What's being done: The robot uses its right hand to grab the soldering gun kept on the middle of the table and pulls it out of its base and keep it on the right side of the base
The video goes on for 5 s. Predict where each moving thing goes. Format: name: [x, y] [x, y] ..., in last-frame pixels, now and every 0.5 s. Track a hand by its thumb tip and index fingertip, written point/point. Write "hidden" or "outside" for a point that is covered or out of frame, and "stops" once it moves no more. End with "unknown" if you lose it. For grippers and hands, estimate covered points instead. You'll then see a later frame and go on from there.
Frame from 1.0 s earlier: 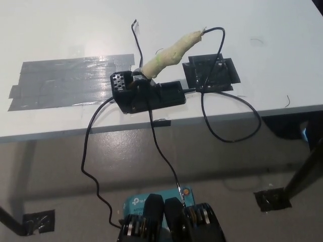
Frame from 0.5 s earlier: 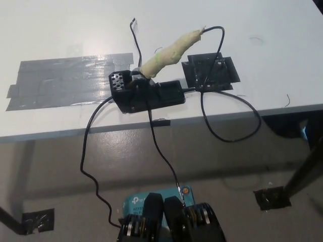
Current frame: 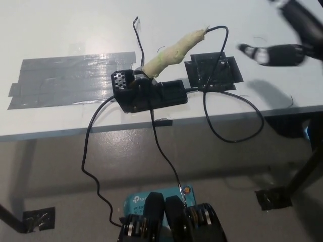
soldering iron with yellow wrapped handle: [172, 53] [172, 53] [170, 53] [169, 54] [174, 58] [177, 61] [179, 63] [188, 53] [211, 21] [219, 22] [231, 69]
right robot hand: [239, 47]/[260, 0] [190, 39]/[182, 0] [188, 49]/[162, 20] [190, 58]/[170, 38] [188, 64]/[166, 34] [190, 66]/[175, 44] [193, 68]/[184, 52] [200, 58]/[196, 42] [229, 26]/[227, 11] [237, 28]/[237, 14] [242, 77]/[246, 64]

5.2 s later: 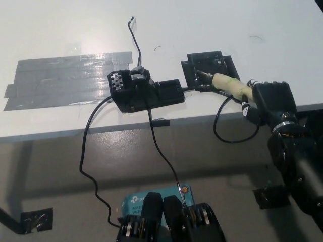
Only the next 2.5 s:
right robot hand: [244, 97]/[249, 84] [253, 108]/[262, 79] [257, 96]/[273, 56] [260, 84]/[283, 32] outside outside

